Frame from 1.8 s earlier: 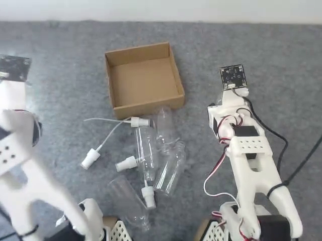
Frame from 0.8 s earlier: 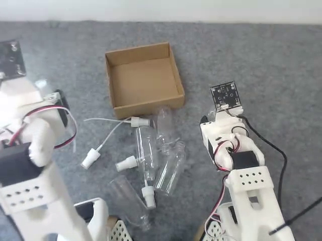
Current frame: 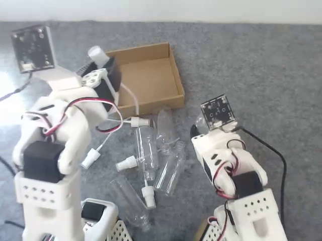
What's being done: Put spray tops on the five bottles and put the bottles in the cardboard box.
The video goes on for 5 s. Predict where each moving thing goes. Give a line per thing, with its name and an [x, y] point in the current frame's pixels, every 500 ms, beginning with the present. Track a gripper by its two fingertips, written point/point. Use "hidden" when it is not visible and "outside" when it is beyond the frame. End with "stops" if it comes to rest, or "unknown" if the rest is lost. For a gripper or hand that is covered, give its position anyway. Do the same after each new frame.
clear plastic bottle: [205, 128] [196, 135] [200, 134] [202, 133] [200, 126] [199, 117] [198, 113] [196, 119] [195, 125] [194, 130] [192, 133]
white spray top with tube: [104, 62] [137, 62] [142, 61] [130, 61] [126, 62] [124, 65] [119, 73] [127, 81] [136, 89] [144, 97] [150, 99]
left gripper: [99, 60]/[113, 57] [131, 60]/[148, 58] [136, 59]/[153, 56] [125, 59]/[141, 56] [121, 60]/[137, 57] [119, 63]/[135, 59] [113, 72]/[129, 66] [120, 80]/[139, 75] [127, 88]/[148, 83] [134, 95]/[157, 92] [140, 96]/[162, 94]
right gripper: [194, 125]/[216, 117] [182, 136]/[205, 122] [186, 134]/[210, 120] [189, 133]/[212, 121] [189, 127]/[210, 116] [188, 120]/[209, 110] [188, 117]/[208, 107] [185, 121]/[207, 110] [182, 125]/[205, 112] [180, 130]/[203, 115] [178, 132]/[202, 118]

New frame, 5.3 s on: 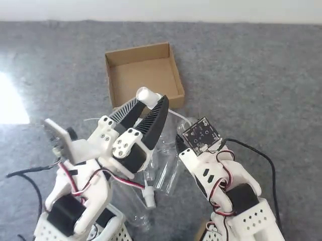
clear plastic bottle: [190, 134] [189, 138] [185, 139] [186, 138] [187, 138] [190, 138] [191, 138] [198, 134] [206, 131] [209, 129] [209, 127]
white spray top with tube: [153, 100] [154, 100] [161, 102] [163, 105] [173, 113] [183, 124] [189, 131] [199, 128] [209, 123] [212, 120] [212, 118]
left gripper: [143, 97]/[166, 95] [145, 96]/[166, 95] [152, 99]/[174, 98] [155, 101]/[175, 102] [165, 107]/[185, 111] [176, 117]/[196, 124] [185, 120]/[204, 134] [187, 121]/[207, 136] [182, 119]/[204, 138] [144, 96]/[160, 104] [96, 93]/[102, 94]
right gripper: [177, 134]/[201, 120] [176, 139]/[199, 124] [172, 140]/[195, 124] [172, 140]/[194, 122] [174, 140]/[195, 120] [177, 141]/[197, 120] [177, 141]/[198, 121] [185, 136]/[208, 118] [193, 131]/[218, 116] [195, 128]/[221, 115] [195, 125]/[221, 114]

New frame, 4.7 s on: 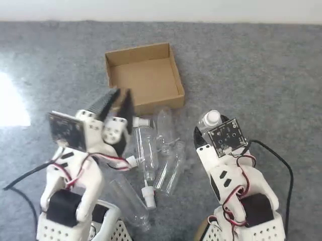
clear plastic bottle: [209, 128] [208, 127] [204, 115] [199, 103] [192, 98] [196, 101] [199, 101] stops
white spray top with tube: [212, 119] [211, 118] [207, 107] [202, 96] [194, 89] [198, 92] [202, 91] stops
left gripper: [119, 88]/[129, 89] [80, 97]/[85, 97] [71, 98]/[76, 97] [64, 97]/[69, 96] [68, 88]/[73, 87] [76, 76]/[82, 75] [86, 71]/[93, 70] [100, 71]/[107, 71] [102, 70]/[110, 70] [103, 69]/[111, 69] [104, 68]/[113, 68]
right gripper: [196, 127]/[221, 115] [195, 125]/[221, 113] [189, 112]/[216, 100] [182, 101]/[210, 89] [177, 100]/[203, 89] [182, 103]/[207, 92] [185, 103]/[211, 92] [188, 102]/[214, 92] stops

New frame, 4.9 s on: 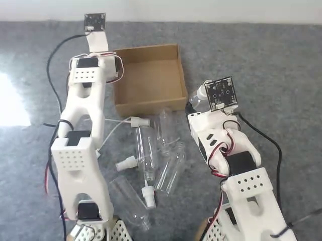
open cardboard box: [149, 80] [152, 80] [154, 80] [156, 80] [158, 81] [159, 81] [162, 83] stops
clear plastic bottle: [171, 169] [171, 169] [172, 170] [173, 171] [173, 171] [173, 172] [175, 174] stops
left gripper: [104, 68]/[112, 68] [105, 68]/[115, 67] [106, 67]/[117, 65] [108, 67]/[120, 66] [114, 70]/[124, 69] [119, 72]/[127, 72] [122, 71]/[132, 73] [121, 67]/[134, 71] [108, 60]/[122, 63] [93, 58]/[108, 59] [80, 72]/[95, 71]

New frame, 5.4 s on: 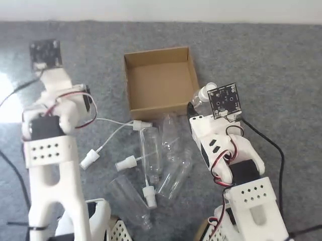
clear plastic bottle: [204, 101] [193, 93] [180, 80] [163, 68] [150, 62] [145, 61] [141, 61] [138, 62] stops
white spray top with tube: [207, 93] [197, 84] [183, 69] [165, 57] [150, 52] [145, 49] [140, 49] [136, 50] [135, 47] [133, 45] [137, 44]
left gripper: [72, 91]/[87, 88] [78, 103]/[91, 100] [67, 104]/[79, 100] [64, 104]/[75, 100] stops
right gripper: [190, 102]/[216, 93] [177, 93]/[205, 83] [165, 81]/[192, 70] [151, 72]/[174, 60] [139, 66]/[160, 55] [135, 63]/[155, 54] [131, 63]/[152, 54] [129, 66]/[148, 56] [128, 68]/[148, 57] [126, 70]/[147, 59] [127, 73]/[151, 60]

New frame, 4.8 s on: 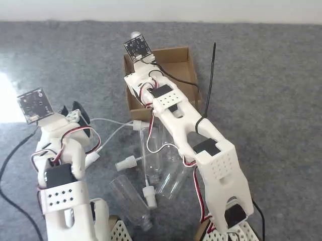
clear plastic bottle: [175, 174] [175, 174] [175, 174] [175, 174] [175, 174] [175, 174] [175, 174] [180, 177] [193, 186] [201, 190] [205, 190]
left gripper: [64, 105]/[75, 101] [64, 105]/[75, 101] [64, 105]/[75, 101] [62, 106]/[73, 102] [60, 106]/[70, 102] stops
right gripper: [126, 71]/[150, 58] [128, 77]/[153, 63] [132, 85]/[156, 71] [138, 96]/[162, 82] [144, 107]/[168, 93] [150, 120]/[174, 106] [155, 138]/[178, 126] [161, 154]/[183, 143] [165, 158]/[186, 149] [168, 159]/[189, 150] [180, 161]/[202, 153]

